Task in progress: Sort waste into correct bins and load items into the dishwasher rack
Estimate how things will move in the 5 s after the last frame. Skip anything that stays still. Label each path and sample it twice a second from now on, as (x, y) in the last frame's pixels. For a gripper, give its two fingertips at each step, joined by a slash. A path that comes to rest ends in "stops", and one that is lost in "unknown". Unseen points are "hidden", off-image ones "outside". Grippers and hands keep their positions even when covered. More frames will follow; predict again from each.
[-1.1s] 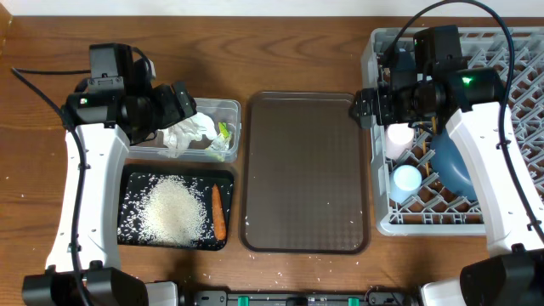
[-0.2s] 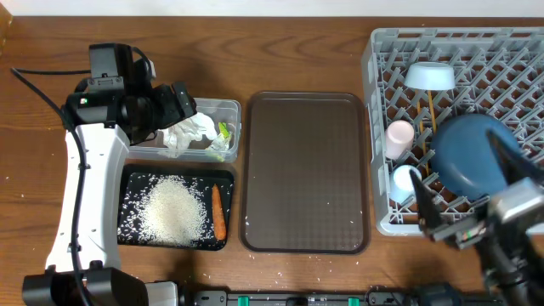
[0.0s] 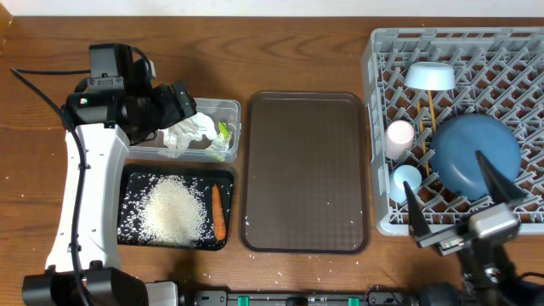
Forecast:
robot's left gripper: (157, 122)/(192, 103) (157, 122)/(193, 103) (157, 122)/(193, 103) (157, 122)/(193, 103) (157, 122)/(193, 103) (162, 118)/(200, 101) (157, 136)/(205, 132) (168, 169)/(209, 170) (177, 166)/(215, 170) (177, 172)/(214, 174) (171, 174)/(208, 174)
robot's right gripper: (405, 180)/(470, 153) (391, 173)/(442, 159) (385, 179)/(431, 169) stops

